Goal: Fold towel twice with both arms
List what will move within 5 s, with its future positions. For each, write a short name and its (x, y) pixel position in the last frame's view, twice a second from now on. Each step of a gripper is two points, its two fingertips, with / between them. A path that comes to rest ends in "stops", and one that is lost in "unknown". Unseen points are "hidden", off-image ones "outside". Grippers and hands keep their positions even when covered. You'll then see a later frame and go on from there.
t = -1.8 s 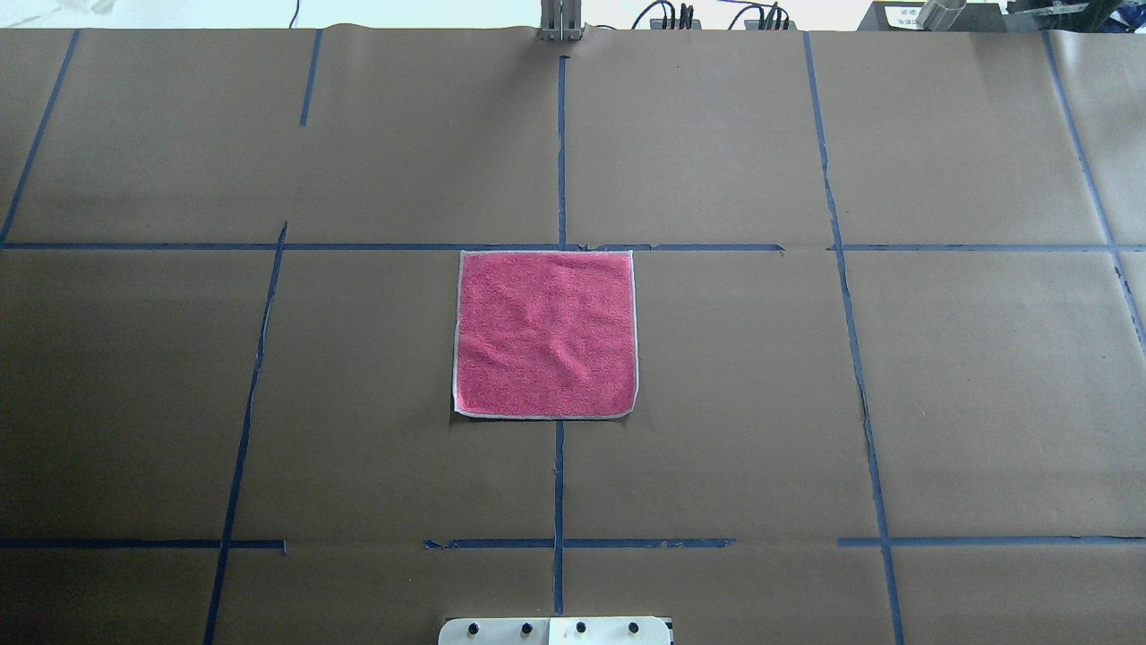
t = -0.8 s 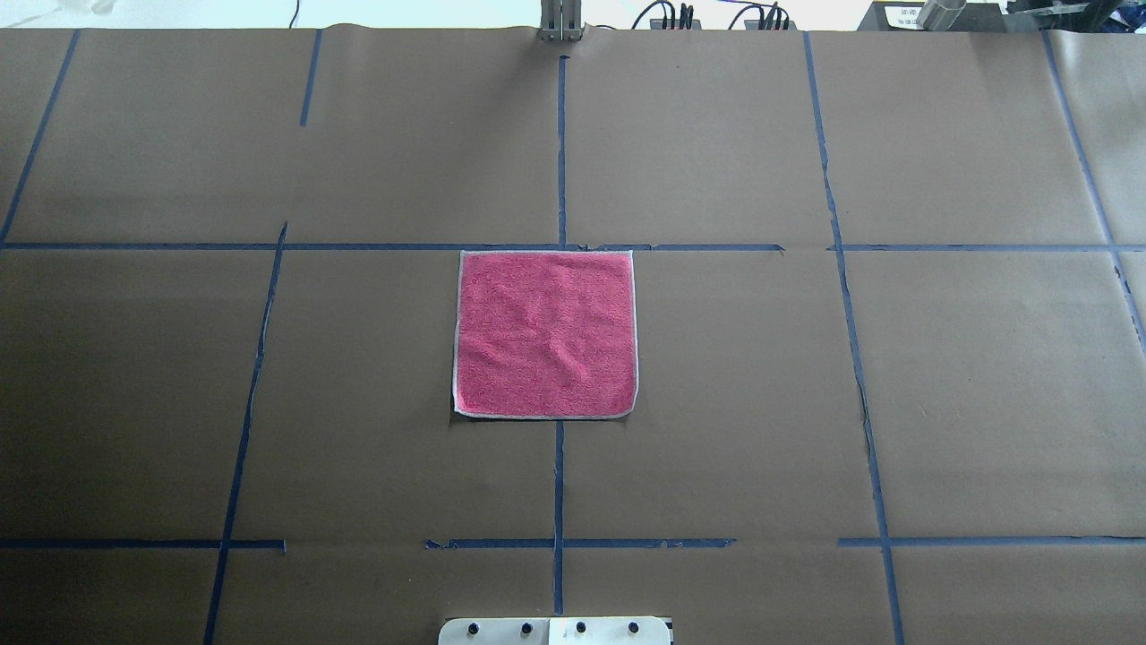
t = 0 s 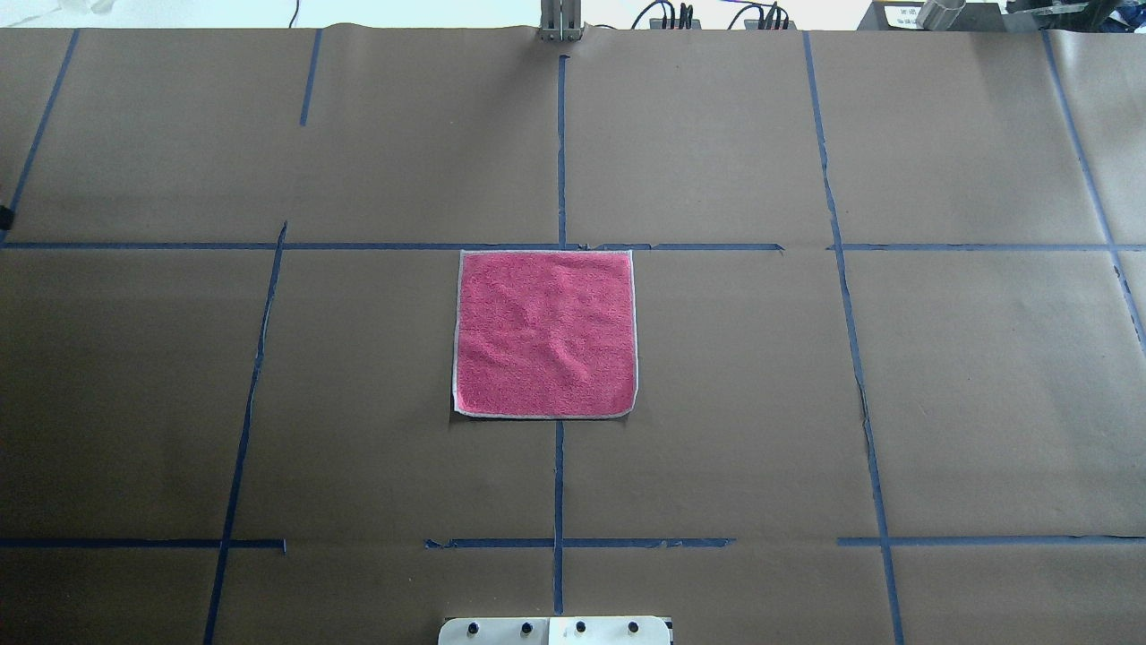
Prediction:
robot's left gripper: outside/(37, 227) (232, 280)/(307, 263) (386, 347)/(453, 322) (432, 387)/(488, 363) (438, 405)/(489, 383) (443, 410)/(484, 392) (448, 409)/(475, 398) (456, 408)/(459, 406) stops
robot's right gripper: outside (1042, 179)/(1103, 181) (875, 188)/(935, 209) (767, 222)/(826, 249) (702, 260)/(760, 290) (681, 284)/(741, 312) (674, 294)/(734, 321) (655, 308)/(716, 335) (635, 346)/(697, 370) (613, 382)/(675, 407) (611, 391)/(668, 414)

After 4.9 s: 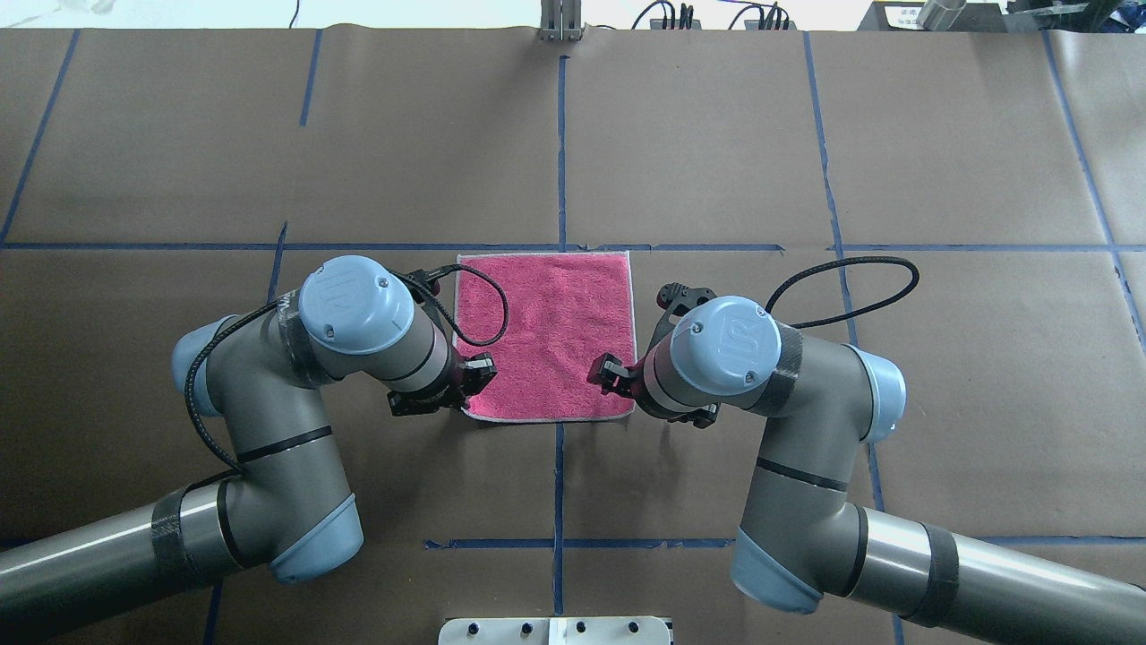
pink and grey towel: (544, 337) (544, 337) (544, 337) (544, 337) (544, 332) (544, 316) (544, 303) (542, 295) (541, 287) stops
robot's left gripper: (462, 405)/(463, 405) (462, 405)/(462, 405) (461, 405)/(462, 405) (460, 405)/(461, 404) (459, 394)/(460, 394) (453, 353)/(454, 353) (461, 328)/(462, 328) (458, 298)/(459, 297) (457, 253)/(471, 244) (425, 236)/(475, 206) (429, 257)/(483, 224)
robot's right gripper: (609, 389)/(668, 414) (622, 396)/(661, 412) (634, 403)/(645, 407) (632, 405)/(632, 405) (628, 396)/(628, 396) (635, 352)/(635, 352) (624, 302)/(624, 302) (626, 271)/(626, 271) (621, 235)/(621, 235) (634, 190)/(663, 209) (649, 150)/(704, 185)

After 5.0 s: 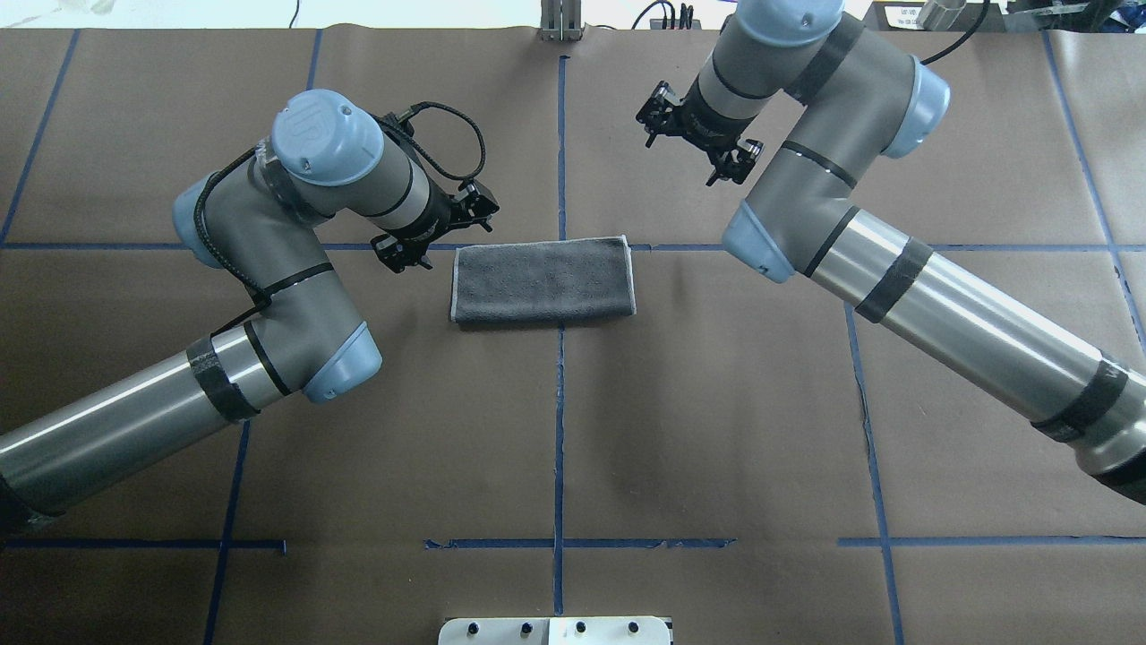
pink and grey towel: (543, 283) (543, 283) (543, 283) (543, 283) (543, 283) (544, 283) (552, 283) (566, 281) (584, 281) (596, 282) (601, 287)
robot's left gripper: (429, 262)/(484, 228) (433, 314)/(486, 278) (450, 343)/(492, 316) (447, 332)/(485, 308) (443, 325)/(476, 303) (452, 322)/(472, 309) (467, 314)/(472, 311) (506, 280)/(507, 279) (584, 260)/(585, 259) (623, 281)/(625, 281) (642, 303)/(649, 299)
robot's right gripper: (653, 148)/(708, 182) (722, 144)/(783, 171) (784, 139)/(850, 163) (804, 137)/(870, 160) (810, 140)/(876, 162) (815, 137)/(881, 159) (818, 138)/(884, 160) (846, 153)/(913, 172) (895, 187)/(963, 202) (914, 199)/(983, 211) (916, 199)/(985, 211)

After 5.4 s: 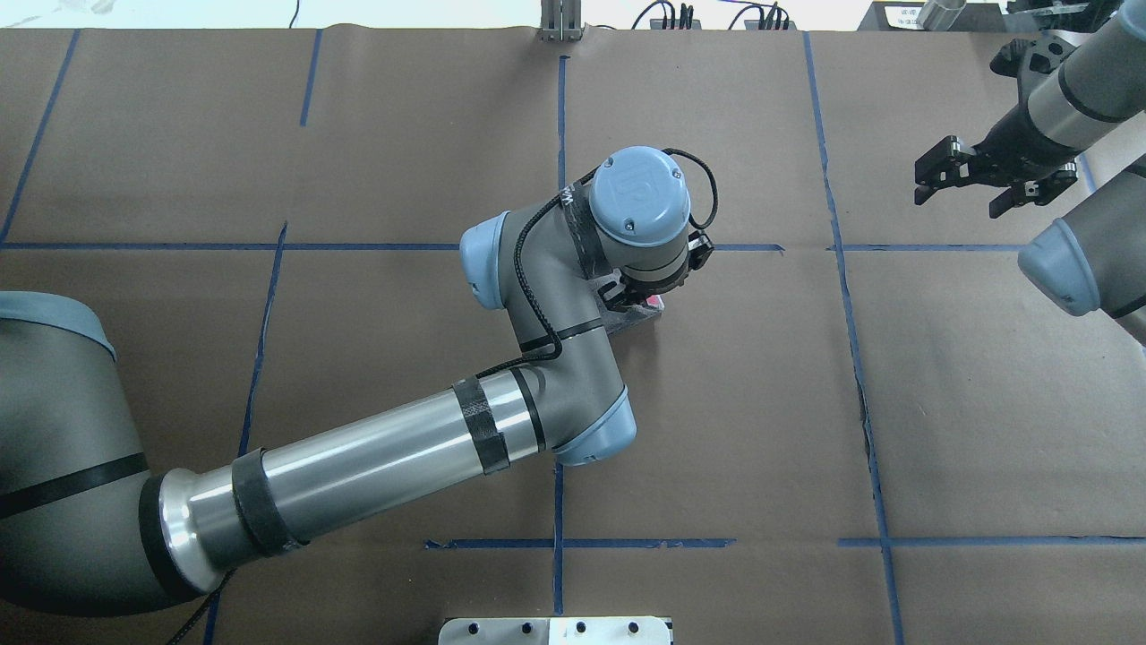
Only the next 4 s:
robot's left gripper: (643, 296)/(676, 276) (585, 262)/(643, 226) (406, 254)/(475, 231) (123, 210)/(203, 210) outside outside outside outside outside
robot's right gripper: (918, 201)/(987, 213) (944, 209)/(1013, 216) (1047, 215)/(1117, 212) (1141, 223)/outside outside outside outside outside outside

